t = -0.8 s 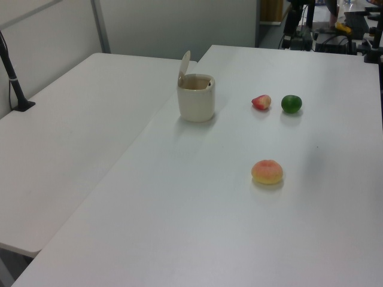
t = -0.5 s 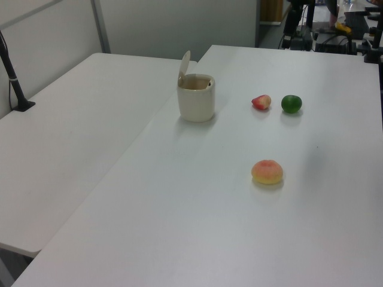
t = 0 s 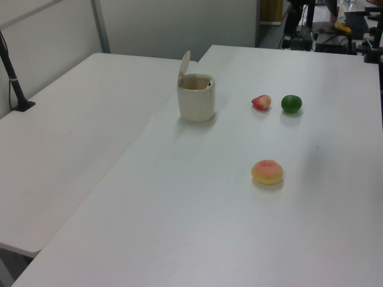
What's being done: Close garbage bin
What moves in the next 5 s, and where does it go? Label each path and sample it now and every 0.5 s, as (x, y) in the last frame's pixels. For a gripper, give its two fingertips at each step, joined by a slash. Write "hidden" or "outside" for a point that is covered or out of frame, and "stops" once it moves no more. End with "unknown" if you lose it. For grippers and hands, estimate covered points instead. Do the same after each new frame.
gripper: (290, 38)/(285, 47) (289, 40)/(285, 48) (283, 47)/(282, 47) (263, 36)/(263, 36) (233, 24)/(233, 24) (213, 23)/(213, 23) (193, 29)/(192, 29) (184, 41)/(184, 41) (183, 49)/(183, 49) (184, 51)/(184, 51) (191, 55)/(191, 55)

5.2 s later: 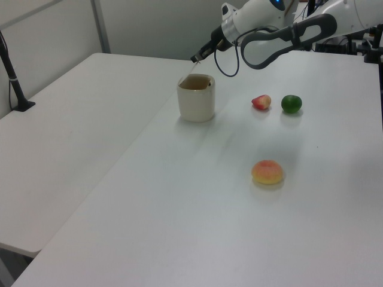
cream garbage bin lid: (189, 72) (192, 78) (194, 81) stops
gripper: (193, 60)/(193, 60) (199, 68)/(199, 68) (203, 77)/(203, 77) (204, 80)/(204, 80) (204, 81)/(204, 81) (204, 80)/(204, 81) (208, 74)/(208, 74) (240, 50)/(237, 54) (281, 31)/(280, 37) (304, 28)/(303, 34) (297, 30)/(293, 39)

